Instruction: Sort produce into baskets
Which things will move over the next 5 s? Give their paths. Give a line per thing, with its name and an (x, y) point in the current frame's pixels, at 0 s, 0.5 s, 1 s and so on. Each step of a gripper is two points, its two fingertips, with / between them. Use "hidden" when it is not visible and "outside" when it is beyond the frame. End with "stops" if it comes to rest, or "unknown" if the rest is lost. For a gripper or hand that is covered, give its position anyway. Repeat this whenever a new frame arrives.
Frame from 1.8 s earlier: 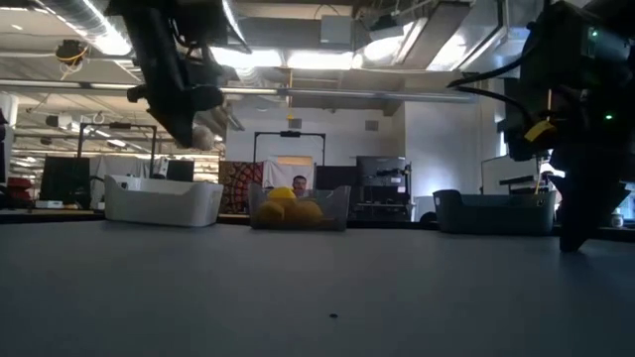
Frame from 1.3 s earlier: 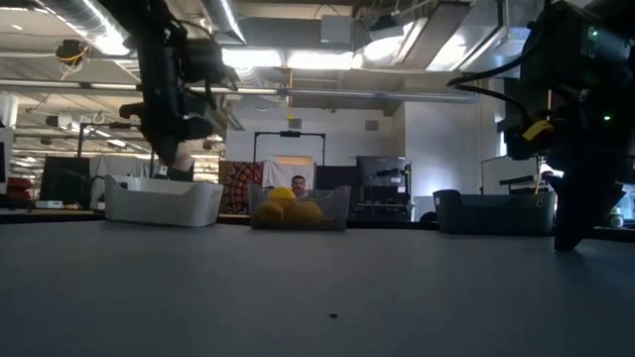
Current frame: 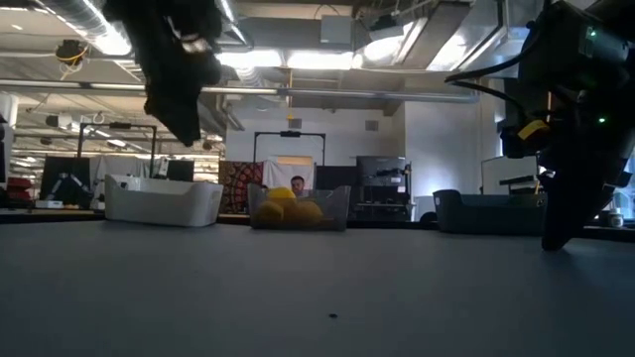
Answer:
round white vegetable: hidden hidden hidden hidden hidden hidden hidden hidden (113, 88) (139, 100) (167, 114)
robot's left gripper: (191, 147)/(197, 142) (195, 123)/(187, 94) (158, 101)/(129, 51) outside outside outside outside outside (71, 106)/(63, 99) (165, 100)/(168, 98) (176, 115)/(181, 117)

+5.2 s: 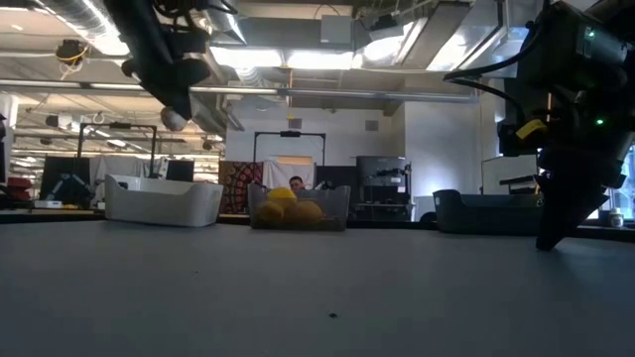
round white vegetable: (174, 118) (169, 130) (163, 160) (161, 171) hidden hidden hidden hidden hidden hidden hidden
robot's left gripper: (183, 116)/(189, 118) (174, 128)/(181, 132) (167, 162)/(173, 168) (166, 165)/(178, 177) (190, 153)/(201, 161) (209, 148)/(214, 143) (171, 129)/(153, 101) (7, 110)/outside outside outside outside
robot's right gripper: (540, 250)/(547, 245) (539, 250)/(546, 245) (539, 250)/(546, 245) (538, 249)/(545, 245) (531, 247)/(540, 243) (531, 247)/(539, 243) (531, 247)/(539, 243) (531, 247)/(539, 243) (531, 247)/(539, 243) (531, 247)/(537, 241) (530, 246)/(535, 240)

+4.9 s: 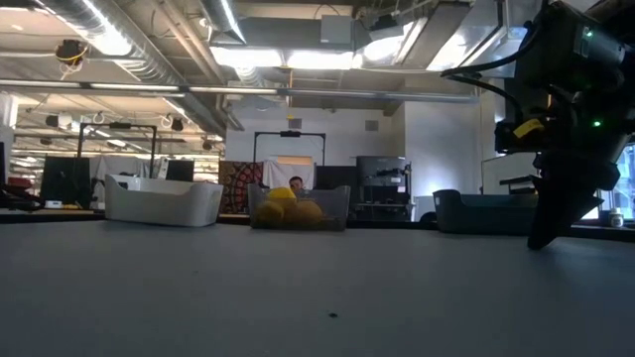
round green produce: hidden hidden hidden (66, 51) (237, 23) hidden (354, 4) (359, 7) (363, 14) (412, 40) (441, 85)
robot's left gripper: outside outside outside (95, 85)/(64, 51) (282, 18)/outside outside outside (365, 6)/outside (352, 9)/outside (317, 45)/(320, 4) (322, 74)/(328, 40)
robot's right gripper: (531, 246)/(535, 241) (529, 246)/(534, 240) (552, 237)/(549, 238) (496, 149)/(488, 172) (401, 54)/(394, 95) outside/(345, 43) outside/(341, 45) (347, 12)/(344, 32) (348, 21)/(345, 41) (398, 50)/(398, 64) (451, 124)/(457, 128)

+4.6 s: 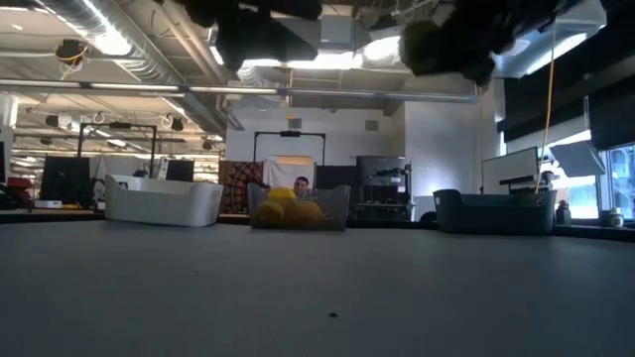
round green produce: (424, 46) (445, 95) (467, 144) (484, 183) hidden hidden hidden hidden hidden hidden hidden
robot's left gripper: (318, 55)/(322, 16) (322, 73)/(329, 39) (323, 72)/(329, 37) (323, 72)/(329, 38) (323, 72)/(329, 38) (323, 72)/(329, 38) (323, 72)/(329, 38) (323, 72)/(329, 38) (323, 72)/(329, 38) (325, 77)/(333, 45) (326, 79)/(335, 49)
robot's right gripper: (412, 59)/(413, 71) (458, 136)/(465, 138) (475, 168)/(483, 168) (491, 200)/(501, 198) (493, 207)/(508, 202) (472, 182)/(487, 180) (476, 165)/(484, 169) (526, 146)/(522, 157) outside outside outside

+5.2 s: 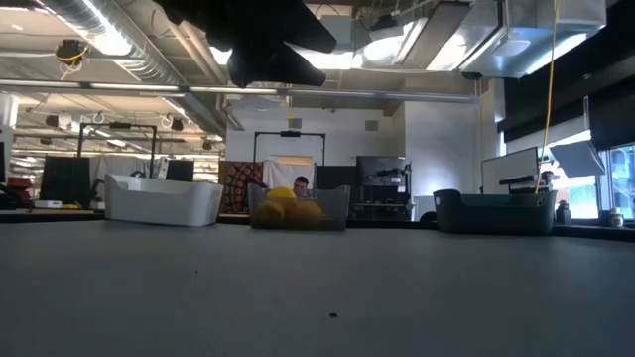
beige mushroom: hidden hidden (544, 99) (457, 60) (404, 25) (395, 11) (380, 7) (318, 28) (228, 82) (187, 126) hidden
robot's left gripper: (326, 80)/(335, 50) (330, 73)/(340, 42) (345, 51)/(358, 14) (353, 47)/outside (382, 33)/outside (395, 15)/outside (398, 5)/outside (326, 7)/outside (222, 82)/(229, 79) (187, 128)/(196, 131) (167, 156)/(175, 161)
robot's right gripper: outside outside (609, 141)/(606, 142) (460, 97)/(459, 98) (407, 53)/(407, 54) (401, 36)/(401, 38) (403, 35)/(402, 44) (526, 35)/(505, 66) (541, 112)/(526, 130) (532, 114)/(519, 131) (521, 116)/(510, 131)

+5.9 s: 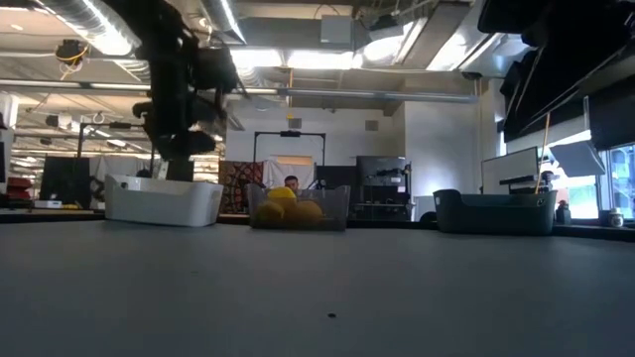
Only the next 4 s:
robot's left gripper: (168, 161)/(180, 173) (189, 145)/(201, 154) (195, 142)/(207, 150) stops
robot's right gripper: (518, 116)/(507, 131) outside outside outside outside outside outside outside outside

